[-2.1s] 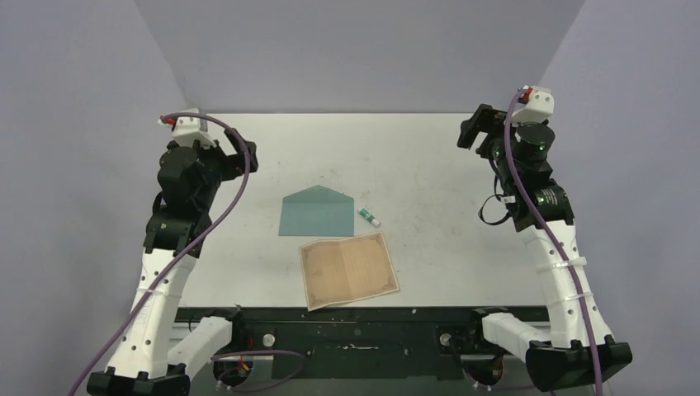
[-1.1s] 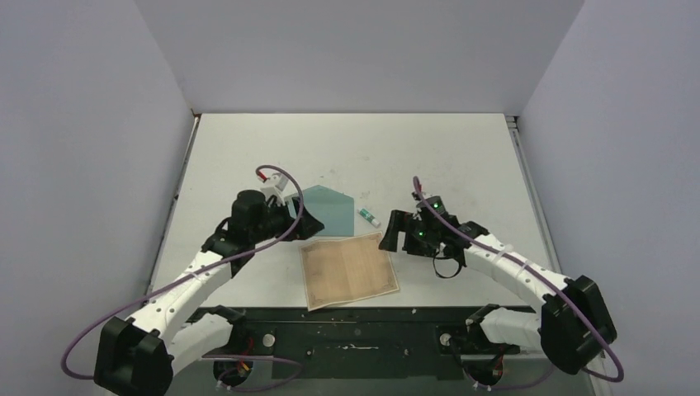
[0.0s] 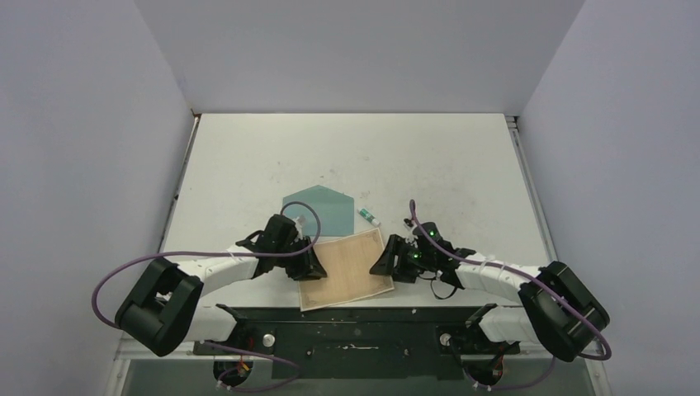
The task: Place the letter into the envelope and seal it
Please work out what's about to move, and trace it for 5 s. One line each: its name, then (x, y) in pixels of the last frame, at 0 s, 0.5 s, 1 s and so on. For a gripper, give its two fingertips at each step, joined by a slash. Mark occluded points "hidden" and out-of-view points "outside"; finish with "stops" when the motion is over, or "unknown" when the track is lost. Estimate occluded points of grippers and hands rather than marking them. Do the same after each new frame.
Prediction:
tan paper letter: (345, 270) (348, 252) (352, 213) (350, 209) (347, 209) (344, 203) (342, 197) (339, 200) (336, 204) stops
teal envelope: (317, 213) (322, 204) (320, 198) stops
robot's left gripper: (320, 276)/(326, 274) (308, 258)/(331, 251) (308, 202)/(326, 204) (299, 190)/(315, 203) (315, 195)/(317, 199) (318, 190)/(318, 191) (316, 190)/(317, 190) (318, 175)/(319, 174) (320, 165)/(320, 165) (318, 183)/(318, 184) (317, 187)/(317, 187)
robot's right gripper: (371, 272)/(384, 277) (373, 260)/(375, 260) (368, 218)/(369, 217) (371, 219)/(372, 218) (370, 216)/(371, 214) (366, 213)/(367, 211) (370, 203)/(372, 201) (357, 219)/(366, 202) (352, 195)/(372, 177) (334, 205)/(345, 184) (342, 201)/(345, 192)

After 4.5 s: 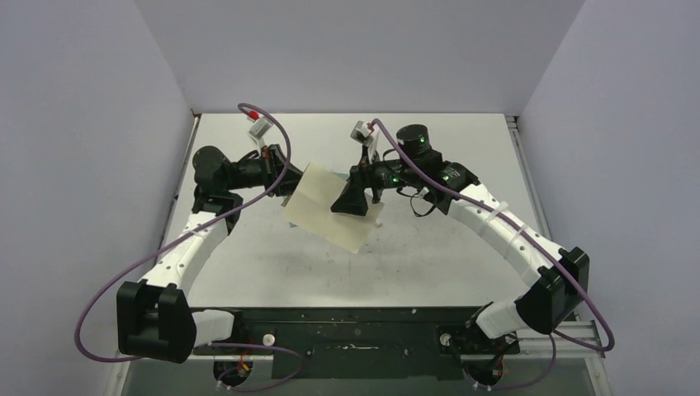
tan paper letter: (332, 208) (332, 205) (334, 197) (340, 175) (342, 163) (341, 155) (334, 161) (340, 159) (336, 161) (332, 165) (330, 169)
robot's left gripper: (318, 183)/(318, 184) (317, 187)/(317, 188) (294, 166)/(302, 166) (303, 163)/(316, 154) (324, 166)/(331, 155) (330, 164)/(335, 155) (304, 160)/(323, 152) (320, 160)/(331, 150) (330, 154)/(332, 148) (328, 155)/(329, 154) (329, 159)/(329, 158)
robot's right gripper: (333, 207)/(343, 187) (342, 200)/(345, 193) (356, 181)/(358, 180) (361, 165)/(363, 164) (353, 156)/(354, 157) (352, 151)/(353, 152) (346, 160)/(347, 160) (341, 159)/(342, 159) (333, 164)/(334, 165) (332, 166)/(336, 168) (333, 166)/(348, 166)

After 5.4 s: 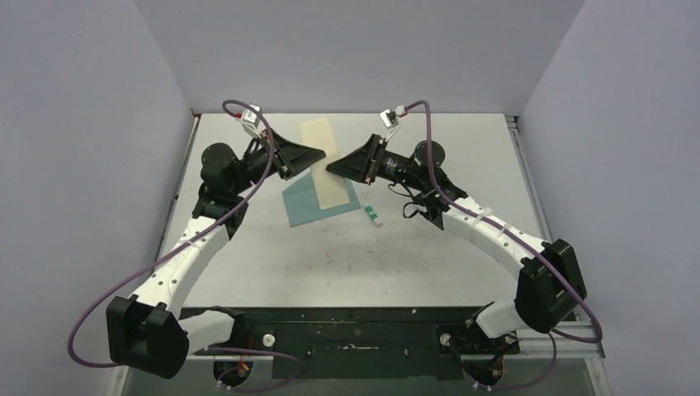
tan paper letter: (325, 163) (324, 167) (327, 168) (334, 160) (343, 150) (351, 140) (347, 153) (338, 176) (333, 170) (324, 194) (329, 200)
teal envelope: (320, 198) (320, 198) (320, 198) (319, 198) (317, 198) (315, 198) (303, 198) (303, 216) stops
robot's left gripper: (324, 152)/(324, 151) (312, 146)/(312, 146) (313, 149)/(314, 148) (291, 201)/(308, 183) (297, 233)/(312, 216) (293, 235)/(306, 222) (272, 223)/(283, 211) (260, 206)/(272, 194) (248, 206)/(267, 189) (276, 232)/(291, 215) (279, 216)/(295, 201)
robot's right gripper: (327, 167)/(328, 167) (324, 172)/(325, 171) (322, 165)/(322, 165) (361, 144)/(363, 144) (356, 164)/(358, 164) (350, 135)/(352, 135) (341, 152)/(343, 152) (337, 176)/(338, 176) (330, 167)/(332, 166) (321, 193)/(323, 192) (327, 201)/(329, 200)

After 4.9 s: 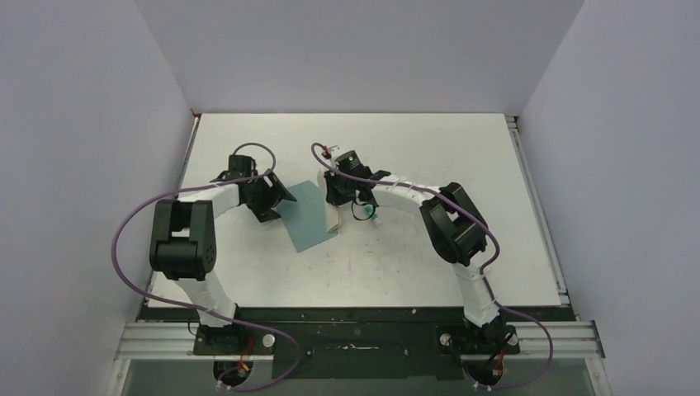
robot's left gripper: (280, 216)/(295, 201) (275, 220)/(291, 206) (281, 224)/(293, 212) (285, 226)/(294, 214) (284, 222)/(290, 213) (287, 198)/(291, 192) stops
robot's right gripper: (327, 201)/(329, 200) (327, 188)/(328, 188) (320, 196)/(322, 195) (317, 199)/(319, 198) (319, 205)/(320, 205) (321, 205)/(323, 205) (327, 208)/(329, 209) (326, 210)/(328, 210) (321, 212)/(323, 213) stops

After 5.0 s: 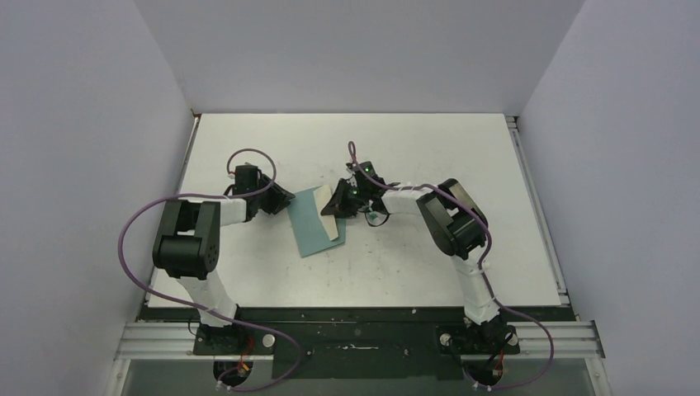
tan paper letter: (326, 212) (327, 214) (330, 205) (330, 203) (331, 203) (331, 203) (329, 207) (328, 208) (333, 209) (345, 211) (347, 215)
teal envelope: (317, 221) (317, 222) (322, 215) (323, 213) (323, 213) (323, 213) (321, 215) (320, 215) (327, 215) (340, 216) (342, 217)
robot's left gripper: (289, 202)/(293, 197) (289, 203)/(294, 196) (290, 203)/(295, 197) (290, 202)/(296, 196) (289, 202)/(295, 196) (288, 202)/(294, 196) (288, 202)/(295, 195) (288, 204)/(298, 193) (283, 218)/(297, 201) (292, 232)/(303, 218) (298, 224)/(303, 216)
robot's right gripper: (322, 215)/(324, 216) (315, 211)/(328, 215) (327, 202)/(332, 203) (330, 200)/(331, 201) (331, 201)/(333, 202) (333, 202)/(335, 203) (326, 207)/(328, 208) (321, 209)/(324, 210) (312, 208)/(334, 208) (326, 216)/(354, 210) (325, 218)/(354, 213)

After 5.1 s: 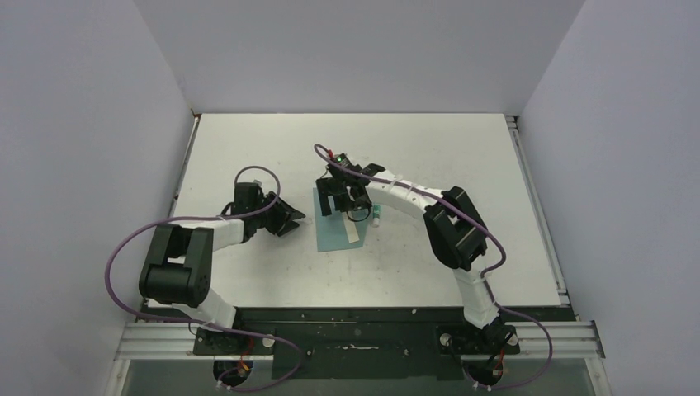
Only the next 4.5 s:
robot's left gripper: (298, 223)/(304, 215) (302, 228)/(309, 219) (306, 225)/(313, 217) (309, 224)/(314, 219) (310, 224)/(314, 219) (310, 224)/(316, 218) (305, 221)/(314, 211) (285, 220)/(300, 206) stops
robot's right gripper: (325, 215)/(354, 209) (345, 218)/(359, 216) (350, 217)/(356, 217) (344, 217)/(351, 218) (336, 219)/(343, 221) (333, 216)/(345, 220) (352, 203)/(373, 207) (366, 209)/(387, 209) (372, 216)/(386, 215) (374, 220)/(379, 220)

